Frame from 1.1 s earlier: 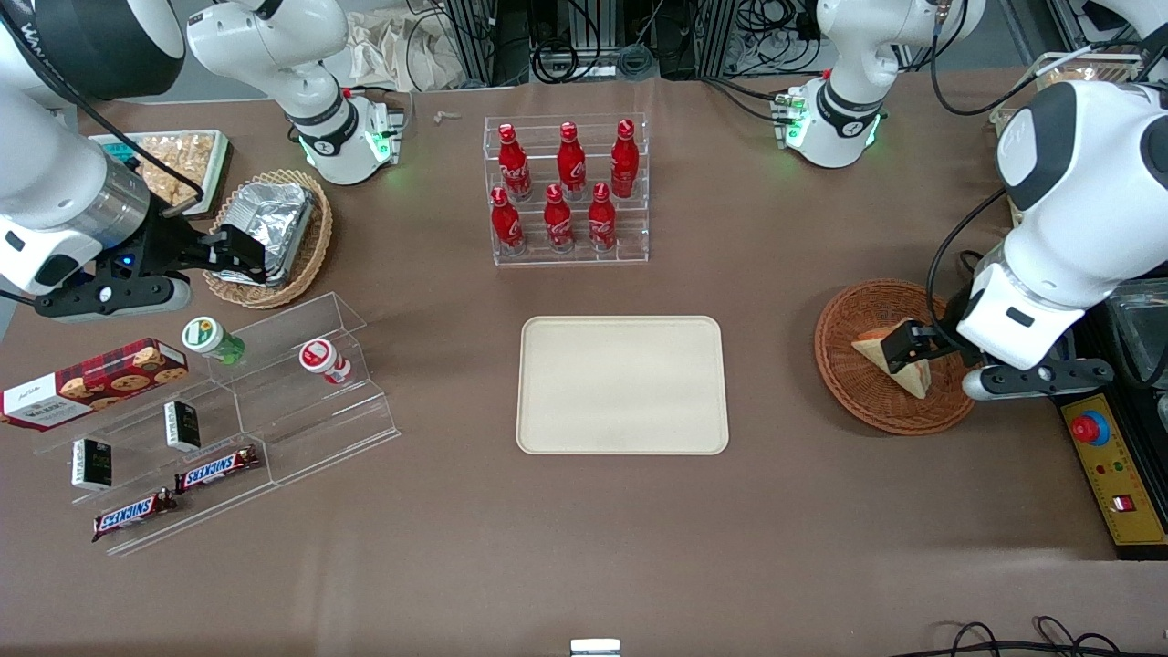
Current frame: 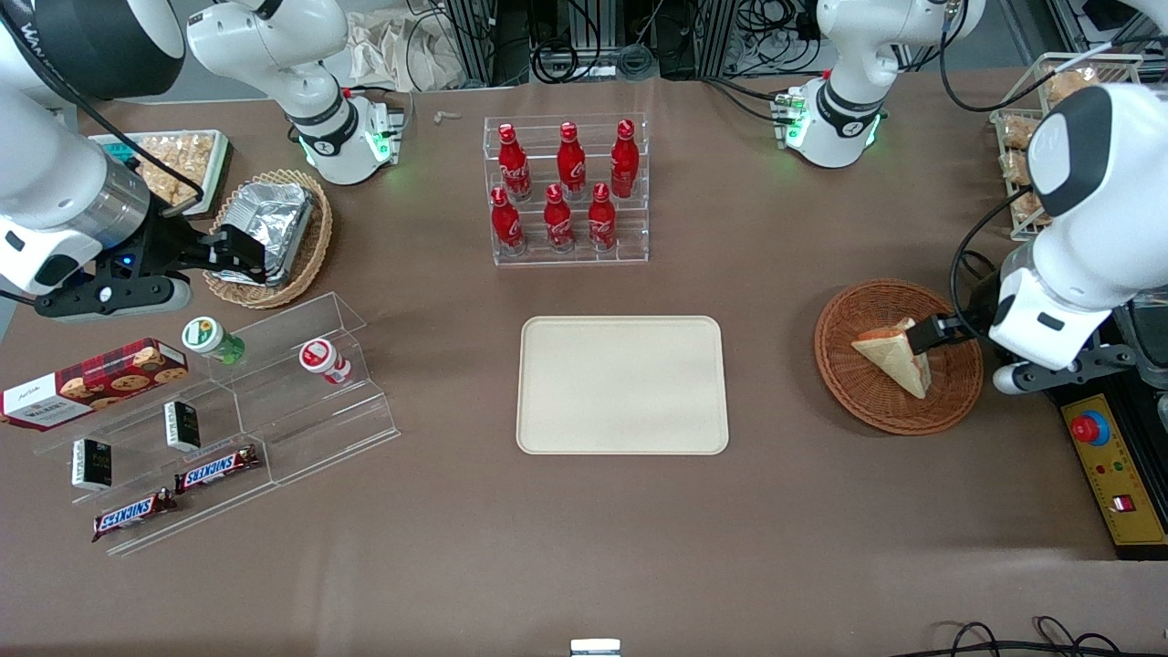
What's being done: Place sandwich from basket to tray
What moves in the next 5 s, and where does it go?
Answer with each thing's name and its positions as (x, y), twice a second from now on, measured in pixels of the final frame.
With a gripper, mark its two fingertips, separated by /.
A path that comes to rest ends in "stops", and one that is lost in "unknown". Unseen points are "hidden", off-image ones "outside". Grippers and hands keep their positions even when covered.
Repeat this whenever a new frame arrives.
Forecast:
triangular sandwich: (896, 356) (896, 356) (896, 356) (896, 356) (896, 356) (896, 356) (908, 362) (955, 315) (857, 307) (734, 350) (704, 380)
gripper: (914, 351)/(977, 336) (900, 374)/(943, 340) (887, 365)/(924, 331) (907, 360)/(941, 325) (895, 364)/(926, 330) (886, 366)/(910, 338) (900, 369)/(911, 355) (955, 322)/(964, 312) (860, 275)/(875, 268) (715, 319)/(728, 318) (692, 365)/(703, 365)

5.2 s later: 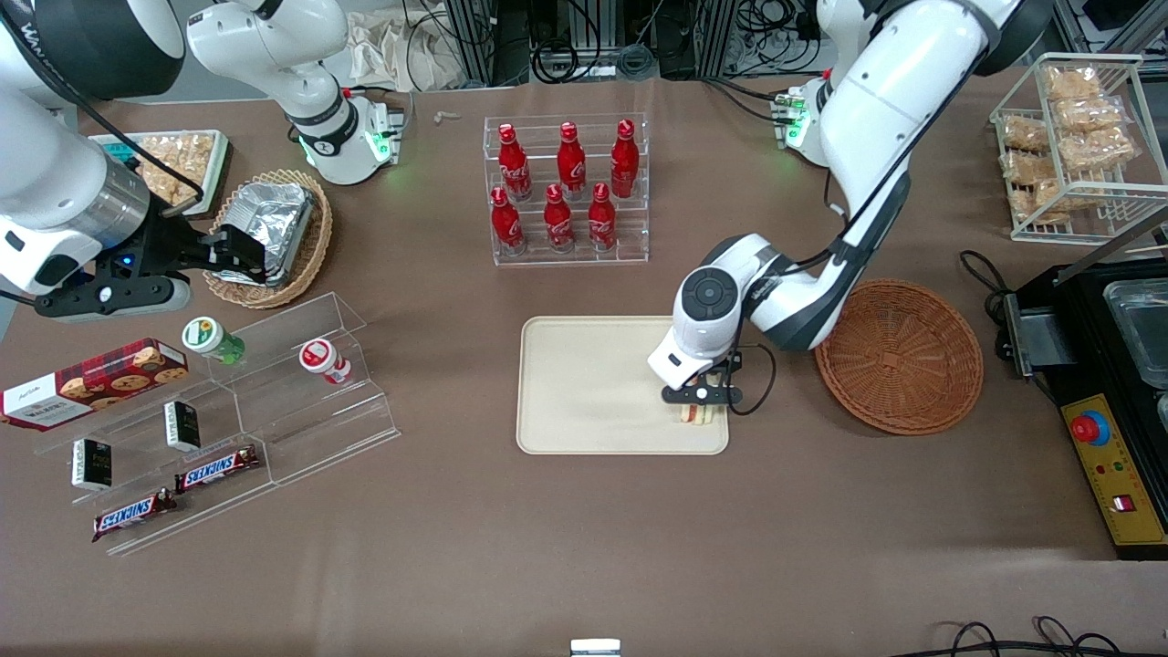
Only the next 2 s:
gripper: (693, 375)/(703, 375) (684, 382)/(708, 381) (679, 389)/(728, 383) (726, 377)/(780, 360) (858, 319)/(925, 303)

